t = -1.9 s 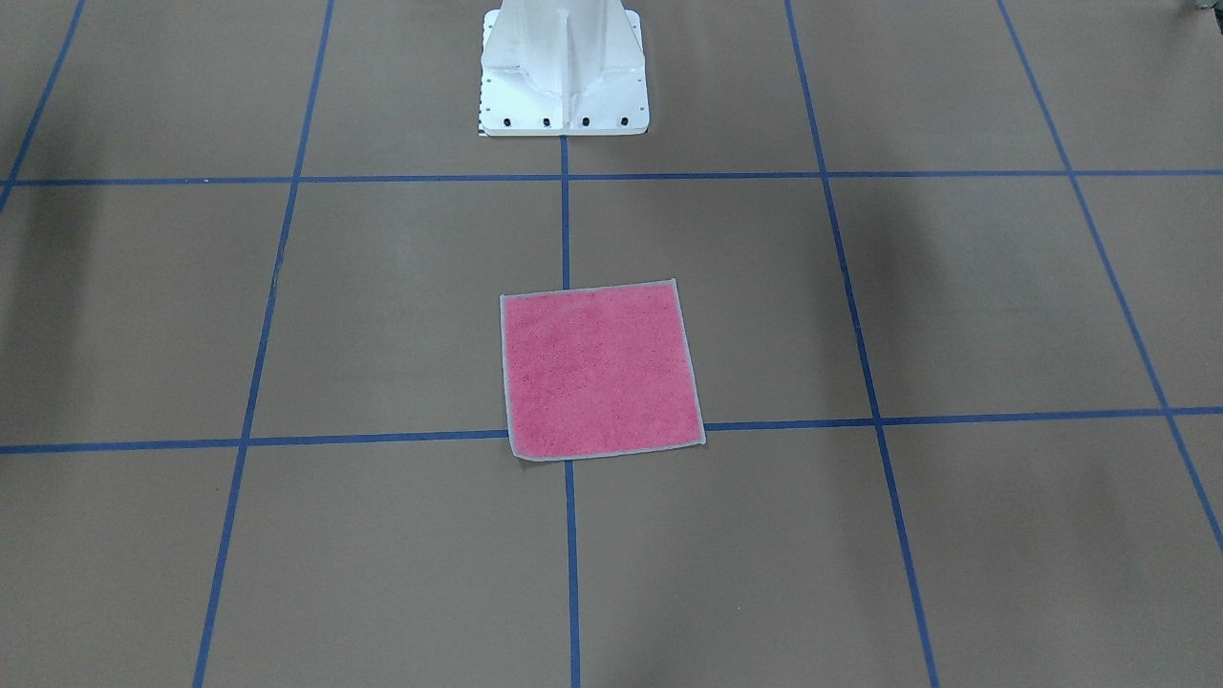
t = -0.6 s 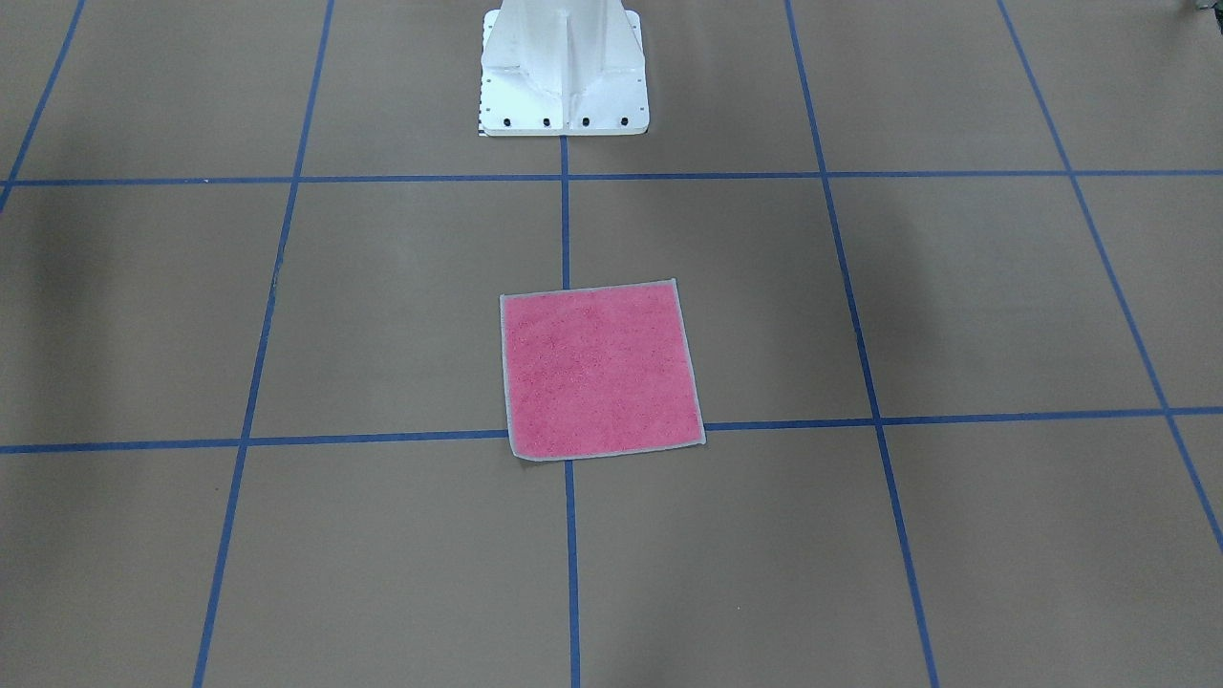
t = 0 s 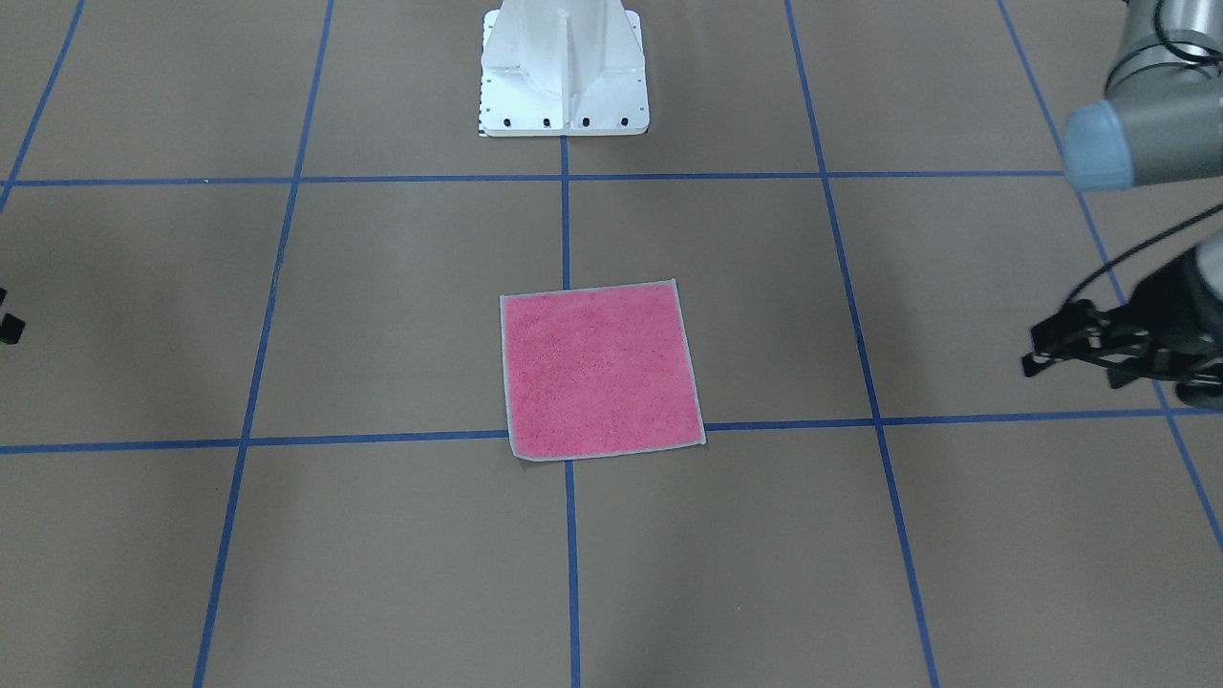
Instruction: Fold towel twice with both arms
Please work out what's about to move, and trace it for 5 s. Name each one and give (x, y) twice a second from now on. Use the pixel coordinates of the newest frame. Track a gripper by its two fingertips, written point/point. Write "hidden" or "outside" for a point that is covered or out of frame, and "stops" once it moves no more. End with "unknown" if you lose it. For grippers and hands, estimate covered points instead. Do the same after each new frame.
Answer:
robot's left gripper: (1107, 380)/(1027, 369) (869, 337)/(803, 323) (765, 303)/(707, 303) (698, 273)/(644, 278) (682, 272)/(629, 277) (673, 281)/(623, 286) (675, 284)/(626, 289) (675, 286)/(628, 291) (670, 286)/(628, 291) (656, 289)/(636, 292) (643, 291)/(643, 291)
robot's right gripper: (22, 335)/outside (157, 321)/(79, 335) (250, 303)/(179, 319) (292, 289)/(224, 309) (302, 286)/(235, 307) stops

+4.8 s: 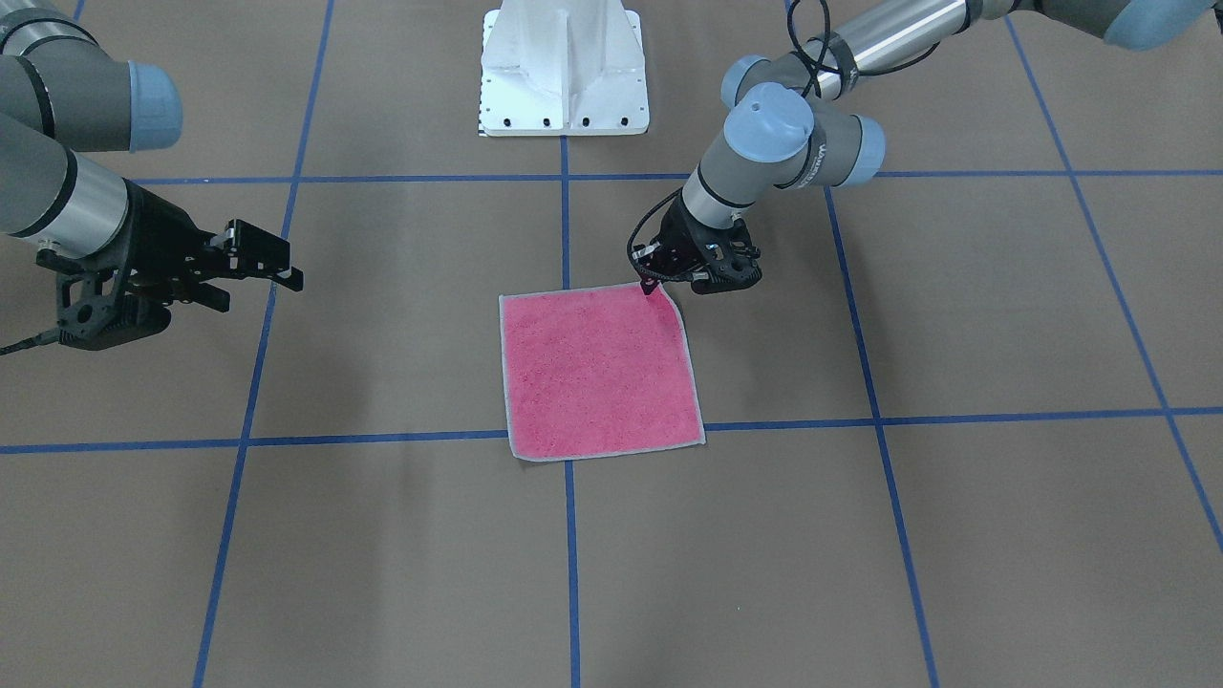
robot's left gripper: (646, 291)/(643, 292) (639, 292)/(639, 292) (636, 292)/(636, 292) (636, 294)/(636, 294) (645, 314)/(645, 314) (661, 330)/(660, 330) stops
robot's right gripper: (301, 285)/(233, 305) (314, 290)/(246, 307) (419, 308)/(354, 318) (506, 315)/(449, 320) (531, 312)/(476, 317) (535, 310)/(480, 314) (545, 302)/(491, 303) (556, 294)/(503, 295) (566, 297)/(514, 298) stops

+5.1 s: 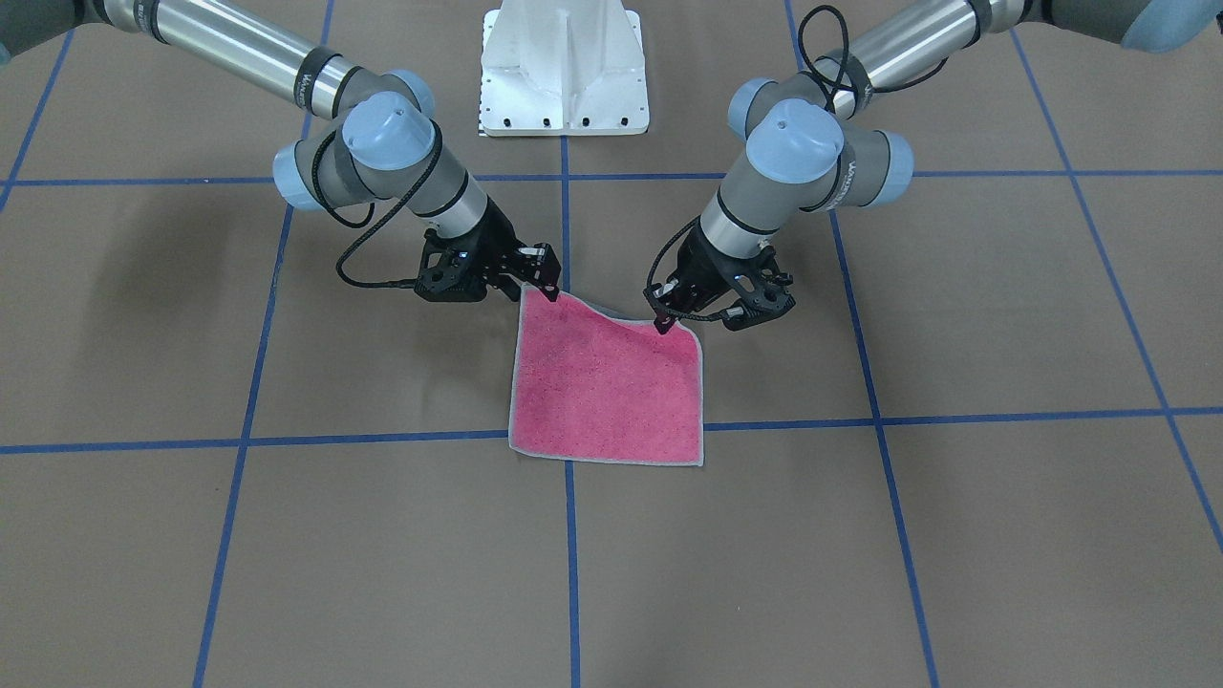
pink and grey towel: (606, 384) (606, 384) (606, 391) (606, 399) (606, 407) (605, 410) (603, 412) (602, 414) stops
robot's left gripper: (660, 330)/(659, 330) (660, 331)/(660, 331) (662, 336)/(662, 336) (664, 356)/(664, 356) (668, 373)/(668, 374) (678, 383)/(678, 383) (680, 389)/(680, 389) (671, 391)/(671, 392) (663, 404)/(663, 405) stops
robot's right gripper: (558, 299)/(523, 299) (548, 293)/(547, 294) (543, 302)/(541, 302) (534, 325)/(533, 325) (542, 360)/(541, 359) (538, 391)/(536, 391) (531, 402)/(530, 402) (536, 411)/(534, 410) (531, 421)/(529, 421) (531, 430)/(530, 429) (532, 431)/(530, 431)

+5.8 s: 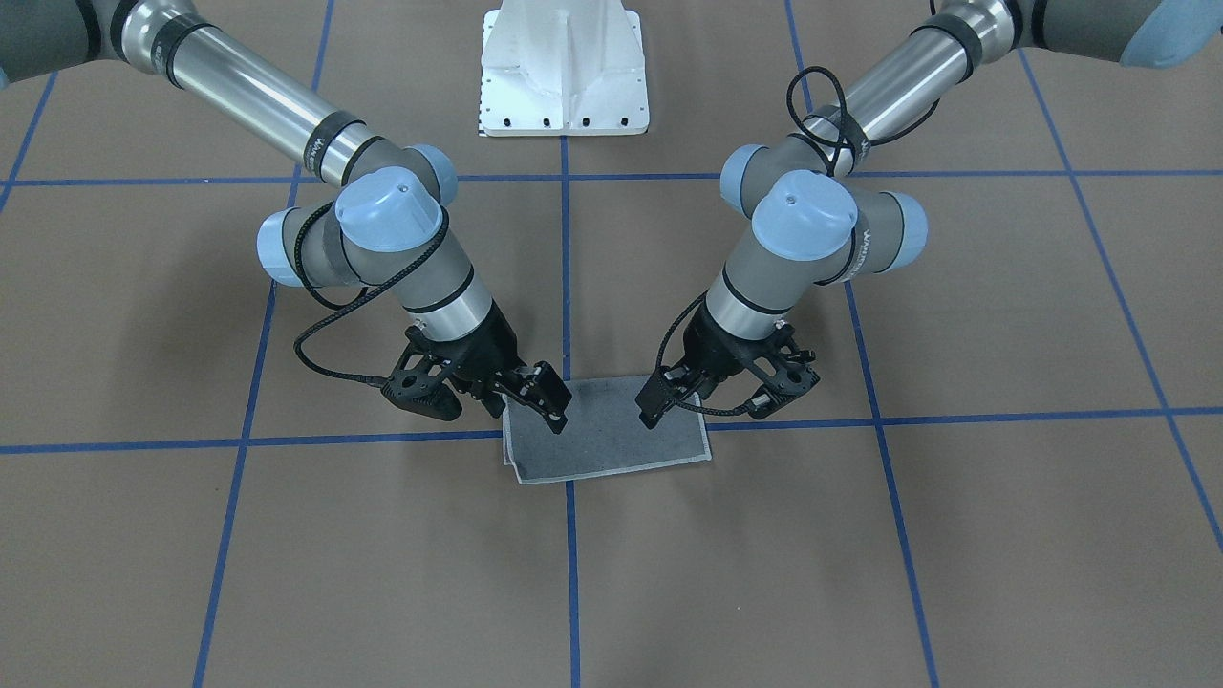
pink and grey towel: (608, 428) (608, 428) (608, 428) (608, 428) (608, 428) (606, 419) (602, 399) (619, 367) (635, 335) (652, 303) (654, 300)
robot's left gripper: (696, 398)/(647, 423) (706, 410)/(655, 438) (711, 414)/(661, 443) (713, 415)/(662, 444) (716, 417)/(666, 446) (719, 417)/(670, 447) (729, 420)/(679, 451) (742, 424)/(694, 457) (756, 426)/(709, 459) stops
robot's right gripper: (561, 431)/(505, 417) (556, 425)/(502, 406) (545, 420)/(490, 401) (542, 419)/(493, 403) (529, 411)/(508, 406) (525, 394)/(525, 394) (543, 345)/(543, 345) (606, 272)/(606, 272) (664, 228)/(663, 228) (697, 222)/(685, 225) (732, 217)/(679, 227)

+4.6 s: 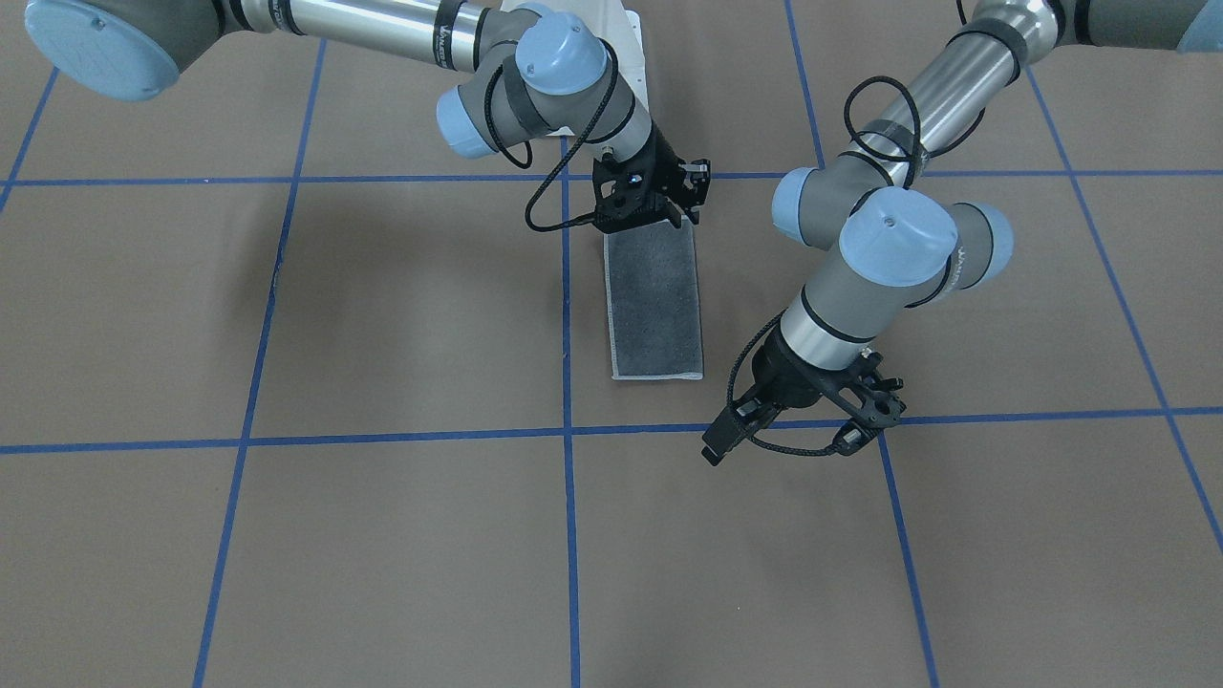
robot's left gripper: (757, 426)/(711, 459) (767, 421)/(720, 452) (806, 385)/(762, 410) (789, 320)/(753, 346) (740, 233)/(701, 255) (713, 214)/(672, 234) (703, 213)/(663, 232) (693, 216)/(660, 231) (687, 221)/(658, 234) (683, 222)/(659, 232) (669, 224)/(668, 225)
robot's right gripper: (701, 220)/(686, 224) (732, 220)/(674, 230) (647, 273)/(582, 279) (515, 337)/(449, 346) (484, 362)/(416, 370) stops

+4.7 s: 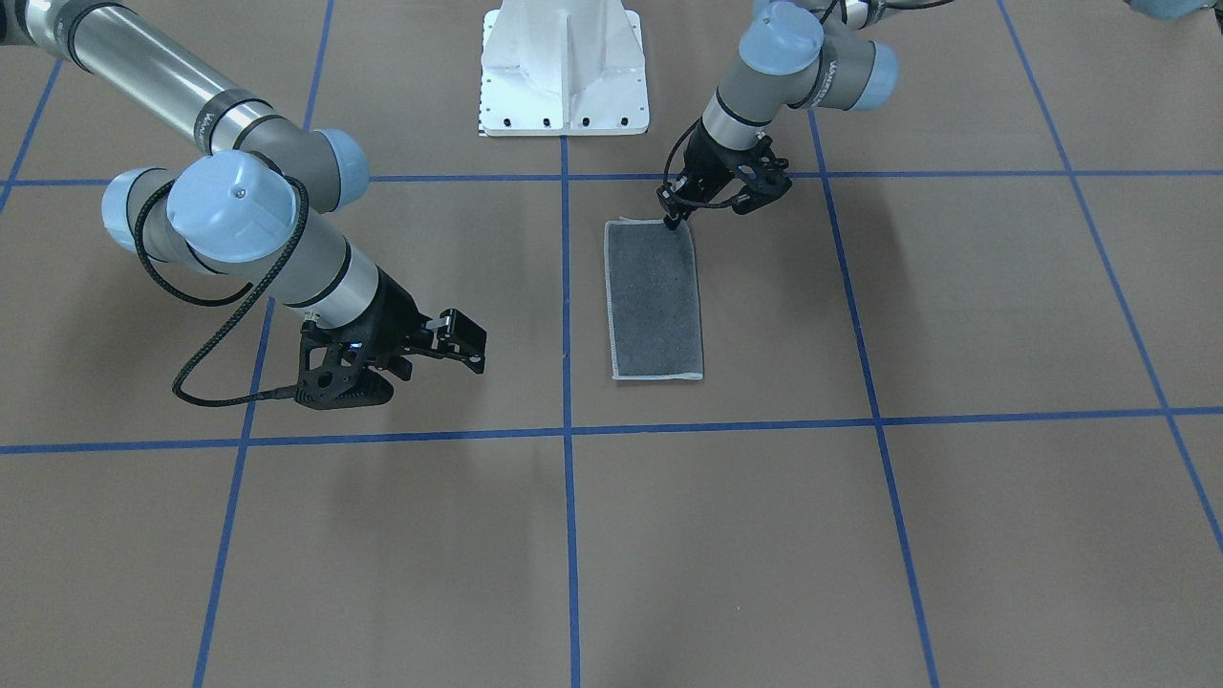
pink and grey towel: (654, 300) (655, 301) (656, 314) (657, 335) (657, 350) stops
robot's left gripper: (674, 225)/(665, 228) (668, 221)/(667, 221) (658, 252)/(657, 253) (661, 334)/(660, 334) (669, 359)/(668, 360) (666, 367)/(662, 370) (684, 373)/(654, 399) (709, 385)/(671, 422) (701, 390)/(663, 428) (686, 390)/(648, 427) (677, 377)/(638, 412)

